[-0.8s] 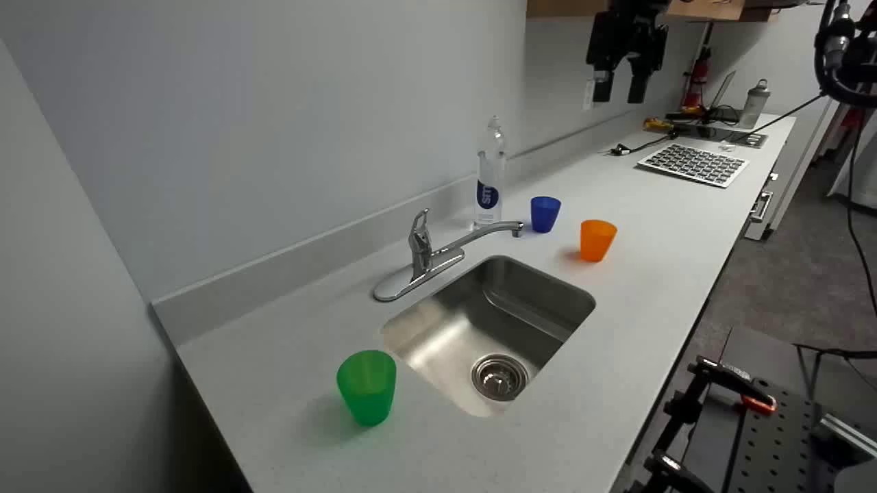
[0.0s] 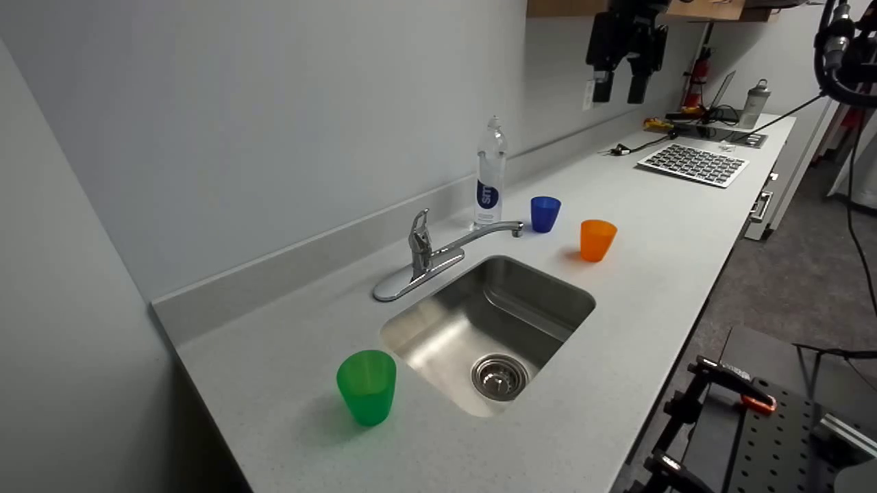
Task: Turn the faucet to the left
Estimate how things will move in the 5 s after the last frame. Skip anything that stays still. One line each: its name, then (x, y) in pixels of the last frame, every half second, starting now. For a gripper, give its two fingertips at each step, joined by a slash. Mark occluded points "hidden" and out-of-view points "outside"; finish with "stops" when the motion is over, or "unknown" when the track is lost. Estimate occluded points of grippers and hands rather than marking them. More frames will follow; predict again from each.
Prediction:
gripper: (635, 102)/(603, 102) (635, 102)/(603, 102) (635, 102)/(603, 102) (630, 112)/(597, 113) (604, 131)/(572, 135) (574, 149)/(542, 156) (558, 161)/(528, 170) (549, 187)/(519, 201) (549, 189)/(519, 202) (547, 191)/(517, 205) (539, 201)/(507, 214)

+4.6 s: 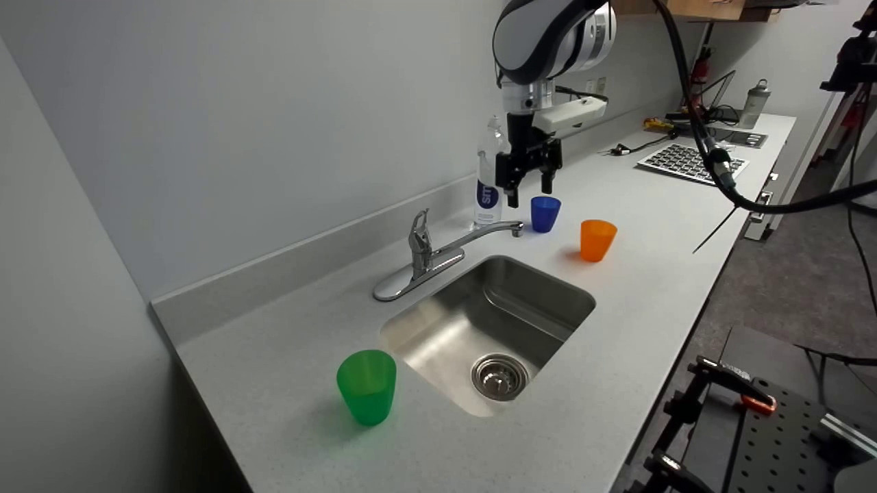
chrome faucet spout: (478, 236) (478, 236) (478, 236) (478, 236) (478, 236) (477, 238) (475, 241) (471, 246) (465, 251) (457, 255) (453, 256)
gripper: (546, 192)/(515, 205) (537, 202)/(505, 216) (532, 207)/(500, 220) (526, 217)/(506, 226) (507, 225)/(506, 225) (504, 226)/(504, 226) (501, 229)/(501, 229) (494, 236)/(494, 236) (486, 241)/(486, 241) (473, 246)/(472, 247) (460, 246)/(460, 246)

